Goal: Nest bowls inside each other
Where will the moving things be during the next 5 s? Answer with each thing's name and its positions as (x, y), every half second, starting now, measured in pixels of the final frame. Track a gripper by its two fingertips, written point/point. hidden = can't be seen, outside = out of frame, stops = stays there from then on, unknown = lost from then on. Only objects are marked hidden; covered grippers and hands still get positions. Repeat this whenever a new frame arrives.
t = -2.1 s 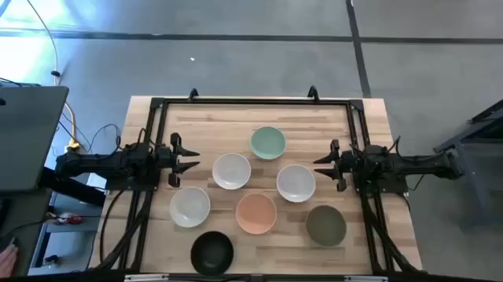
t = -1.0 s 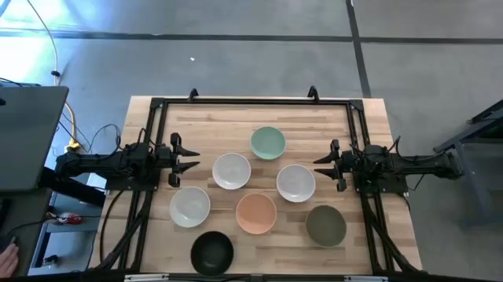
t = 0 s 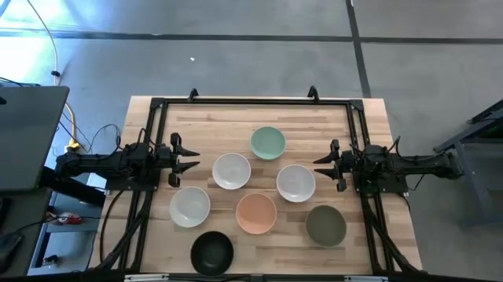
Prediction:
robot's right gripper: (314, 169)/(313, 163) (314, 169)/(313, 163) (314, 169)/(313, 163) (314, 169)/(313, 163) (314, 167)/(314, 161) (317, 161)/(316, 155) (320, 158)/(319, 152) (321, 153)/(319, 146) (302, 145)/(302, 139) (288, 123)/(292, 119) (288, 120)/(293, 117)

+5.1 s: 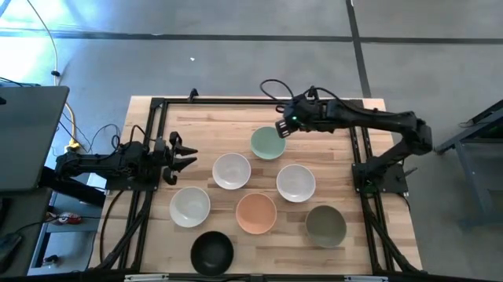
mint green bowl: (268, 143) (268, 143) (268, 143) (268, 143) (269, 143) (269, 144) (268, 147) (264, 140) (264, 153) (264, 167) (260, 180)
robot's right gripper: (287, 121)/(292, 118) (282, 131)/(288, 129) (286, 131)/(292, 129) (281, 138)/(286, 136) (283, 141)/(288, 139) (284, 138)/(285, 138) (282, 142)/(282, 142) (279, 133)/(279, 133) (282, 141)/(282, 141) (278, 154)/(278, 154) (272, 170)/(272, 170)

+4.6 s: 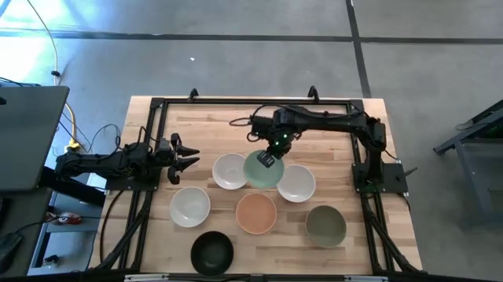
mint green bowl: (264, 169) (258, 183) (256, 193) (255, 201) (254, 210) (254, 212) (255, 214) stops
robot's right gripper: (276, 157)/(276, 157) (271, 172)/(271, 172) (267, 180)/(267, 180) (267, 187)/(267, 187) (267, 196)/(267, 196) (269, 198)/(269, 198) (270, 197)/(270, 197) (269, 203)/(269, 203) (265, 203)/(270, 199) (247, 184)/(251, 178) (254, 153)/(259, 148)

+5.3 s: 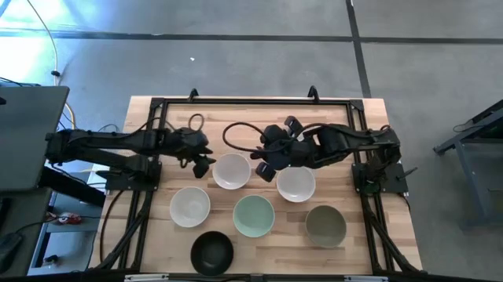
white bowl: (232, 171) (232, 171) (232, 171) (232, 171) (232, 171) (231, 170) (231, 169) (232, 166) (238, 168) (244, 184) (250, 200)
robot's left gripper: (213, 153)/(216, 161) (216, 151)/(219, 159) (218, 149)/(220, 158) (214, 154)/(217, 161) (222, 155)/(225, 162) (224, 154)/(226, 158) (225, 155)/(225, 155) (228, 147)/(228, 147) (236, 152)/(236, 152) (245, 175)/(245, 175) (253, 183)/(253, 183)
robot's right gripper: (258, 147)/(262, 141) (270, 137)/(273, 129) (295, 138)/(296, 129) (324, 121)/(326, 111) (339, 111)/(341, 101) (339, 113)/(341, 103) stops

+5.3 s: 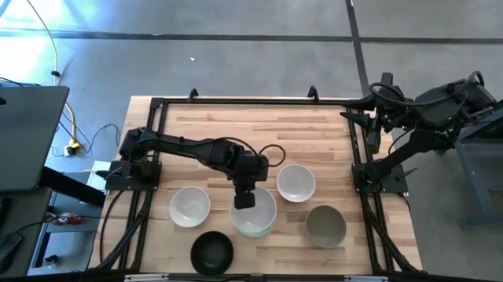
robot's left gripper: (254, 188)/(254, 188) (254, 192)/(254, 192) (255, 195)/(255, 195) (256, 194)/(256, 194) (256, 195)/(256, 195) (260, 196)/(260, 199) (258, 184)/(258, 191) (256, 157)/(256, 166) (247, 137)/(247, 146) (231, 128)/(232, 137) (218, 128)/(219, 137)
robot's right gripper: (339, 114)/(341, 107) (339, 114)/(340, 108) (338, 116)/(340, 109) (338, 117)/(339, 110) (338, 118)/(339, 111) (338, 118)/(339, 111) (337, 122)/(339, 115) (322, 144)/(325, 139) (318, 158)/(321, 154) (319, 168)/(323, 166) (314, 174)/(318, 172)

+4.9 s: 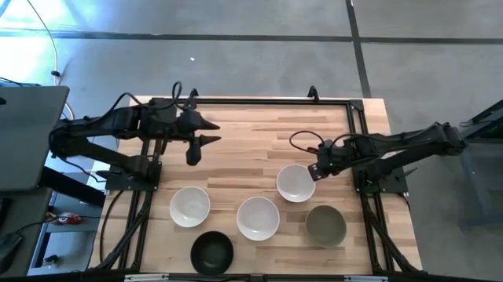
robot's right gripper: (316, 173)/(320, 171) (312, 178)/(317, 176) (310, 176)/(315, 174) (306, 171)/(310, 167) (306, 170)/(310, 167) (306, 172)/(309, 169) (307, 172)/(310, 170) (303, 175)/(306, 172) (307, 177)/(310, 174) (306, 172)/(309, 169) (308, 170)/(308, 170)

